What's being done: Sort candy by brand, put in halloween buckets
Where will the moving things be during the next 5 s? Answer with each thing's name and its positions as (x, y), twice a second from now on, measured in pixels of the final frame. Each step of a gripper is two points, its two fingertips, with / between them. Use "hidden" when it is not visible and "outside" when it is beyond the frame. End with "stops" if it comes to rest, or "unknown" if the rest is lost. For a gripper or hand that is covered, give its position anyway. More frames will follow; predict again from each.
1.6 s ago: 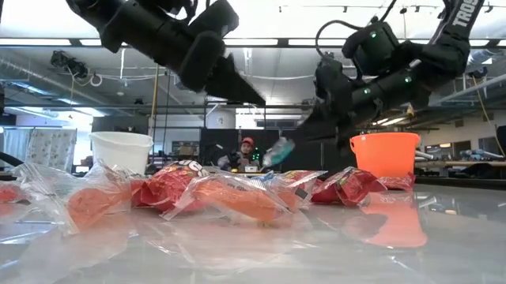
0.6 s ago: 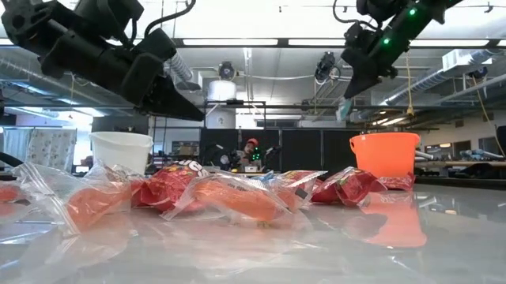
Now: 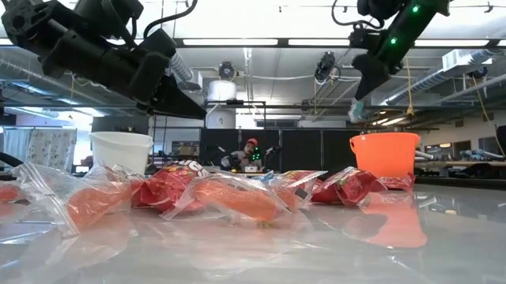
red wrapped candy: (8, 192) (8, 192) (8, 192) (8, 193) (7, 195) (6, 196) (39, 174) (123, 115) (201, 69) (258, 66) (271, 72)
robot's left gripper: (203, 115)/(205, 114) (201, 120)/(203, 119) (199, 126)/(202, 124) (198, 115)/(200, 115) (111, 148)/(113, 142) outside outside (101, 145)/(101, 144) (212, 62)/(212, 61) (270, 53)/(270, 53) (275, 67)/(274, 66)
robot's right gripper: (358, 98)/(358, 98) (384, 117)/(384, 117) (374, 143)/(378, 143) (366, 97)/(372, 98) (339, 74)/(341, 81) (336, 71)/(337, 79) (335, 71)/(336, 78) (320, 68)/(321, 76) (275, 39)/(270, 50) (270, 33)/(263, 42) (276, 64)/(270, 71)

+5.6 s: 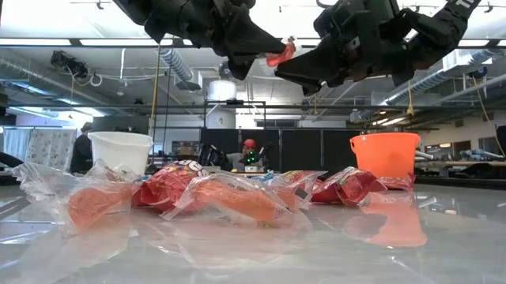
robot's left gripper: (283, 50)/(282, 50) (287, 42)/(287, 41) (288, 40)/(288, 39) (273, 65)/(274, 56) (264, 95)/(265, 89) (253, 114)/(254, 109) (249, 119)/(251, 116) (235, 132)/(237, 129) (183, 165)/(180, 163) (141, 191)/(128, 194) (234, 140)/(235, 141)
robot's right gripper: (279, 67)/(276, 71) (289, 48)/(274, 62) (282, 47)/(279, 51) (293, 112)/(293, 113) (348, 105)/(349, 105) (373, 142)/(374, 142) (369, 147)/(376, 147) (372, 113)/(381, 114) (348, 101)/(355, 106) (338, 100)/(343, 106) (319, 85)/(321, 93)

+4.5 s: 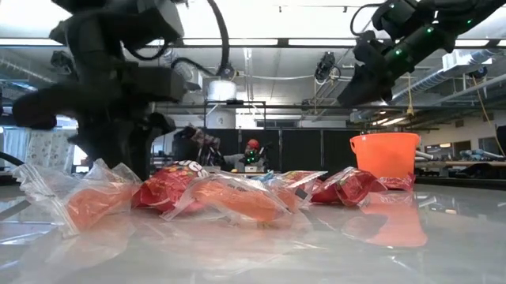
teal wrapped candy: hidden hidden (270, 94) (281, 76) (301, 87) (348, 113) hidden hidden hidden hidden hidden
red wrapped candy: (126, 190) (126, 190) (126, 190) (126, 190) (126, 190) (126, 190) (126, 190) (126, 190) (126, 190) (93, 193) (68, 194)
orange wrapped candy: (236, 200) (236, 200) (236, 200) (236, 200) (236, 200) (236, 200) (236, 200) (236, 200) (236, 200) (247, 200) (255, 200)
robot's left gripper: (141, 191)/(128, 194) (234, 140)/(235, 141) (279, 82)/(279, 82) (285, 66)/(286, 66) (281, 76)/(284, 77) (275, 100)/(278, 98) (275, 97)/(279, 96) (276, 95)/(281, 94) (216, 164)/(215, 161) (144, 164)/(110, 164) (106, 184)/(61, 180)
robot's right gripper: (338, 100)/(343, 106) (319, 85)/(321, 93) (290, 70)/(292, 85) (286, 57)/(286, 71) (294, 71)/(294, 72) (354, 110)/(355, 110) (379, 135)/(380, 135) (371, 129)/(379, 129) (360, 79)/(365, 88) (353, 70)/(356, 81) (348, 64)/(350, 77)

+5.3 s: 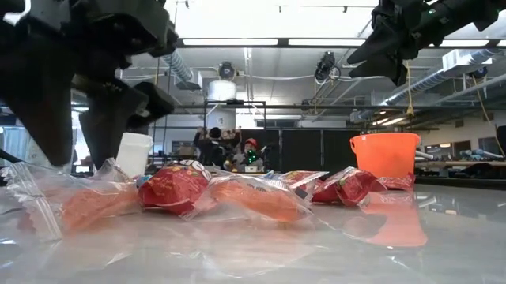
red wrapped candy: (62, 195) (13, 204) (128, 161) (243, 118) (273, 101) (276, 99) (301, 100) (345, 108) (364, 116) hidden hidden
robot's left gripper: (101, 167)/(58, 159) (30, 220)/outside (170, 166)/(168, 166) (254, 123)/(254, 123) (268, 106)/(269, 106) (269, 104)/(270, 104) (254, 121)/(256, 123) (265, 112)/(268, 111) stops
robot's right gripper: (348, 63)/(350, 76) (346, 68)/(348, 81) (331, 67)/(334, 81) (299, 75)/(299, 91) (278, 80)/(277, 101) (275, 93)/(275, 96) (302, 92)/(302, 93) (346, 105)/(347, 106) (371, 119)/(371, 119) (380, 157)/(381, 157) (372, 148)/(379, 149)

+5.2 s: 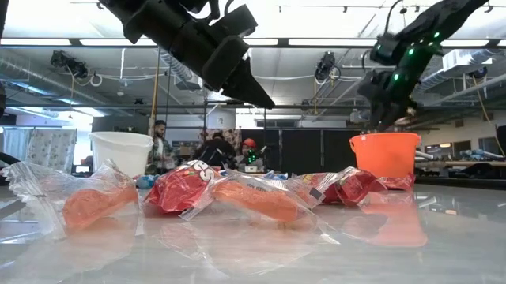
orange wrapped candy: (86, 201) (86, 201) (86, 201) (86, 201) (86, 201) (89, 204) (125, 188) (238, 85) (255, 70) (271, 55) (291, 48)
orange wrapped candy: (288, 195) (288, 195) (288, 195) (288, 195) (288, 195) (288, 195) (287, 196) (275, 193) stops
red Skittles packet: (183, 187) (183, 187) (183, 187) (183, 187) (183, 187) (183, 188) (194, 190) (237, 182) stops
robot's left gripper: (267, 104)/(272, 105) (271, 100)/(275, 101) (286, 73)/(291, 67) (254, 63)/(246, 46) (188, 133)/(144, 117) (137, 185)/(97, 171) (134, 226)/(122, 229) (261, 66)/(262, 64) (285, 37)/(287, 36) (286, 39)/(287, 38) (288, 33)/(289, 31)
robot's right gripper: (370, 130)/(379, 132) (365, 82)/(373, 88) (353, 38)/(353, 52) (355, 60)/(349, 76) (356, 60)/(348, 78) (337, 56)/(331, 72) (337, 55)/(331, 71) (319, 40)/(311, 59) (303, 33)/(293, 51) (301, 31)/(292, 49) (299, 36)/(295, 45)

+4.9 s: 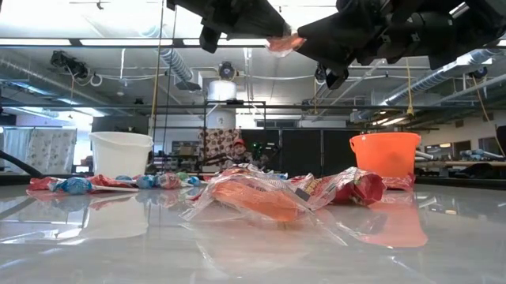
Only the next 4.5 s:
orange wrapped candy: (285, 43) (316, 67) (347, 92) hidden hidden hidden hidden hidden hidden hidden
orange wrapped candy: (275, 193) (275, 193) (275, 193) (275, 193) (275, 193) (275, 193) (288, 196) (277, 193) (290, 139) (311, 74)
red Skittles packet: (237, 182) (237, 182) (237, 182) (237, 182) (237, 182) (237, 182) (232, 186) (208, 188) (201, 188) (199, 188)
robot's left gripper: (288, 33)/(289, 32) (275, 31)/(278, 28) (256, 92)/(258, 89) (246, 145)/(246, 143) (244, 146)/(242, 142) (248, 141)/(244, 134) (289, 188)/(283, 187) (266, 203)/(265, 204) (290, 100)/(291, 99) (310, 68)/(312, 67)
robot's right gripper: (299, 34)/(294, 47) (300, 77)/(300, 78) (341, 90)/(341, 91) (373, 118)/(373, 118) (372, 157)/(373, 157) (360, 130)/(366, 132) (350, 81)/(356, 87) (338, 66)/(340, 75) (335, 25)/(325, 46) (311, 56)/(305, 68)

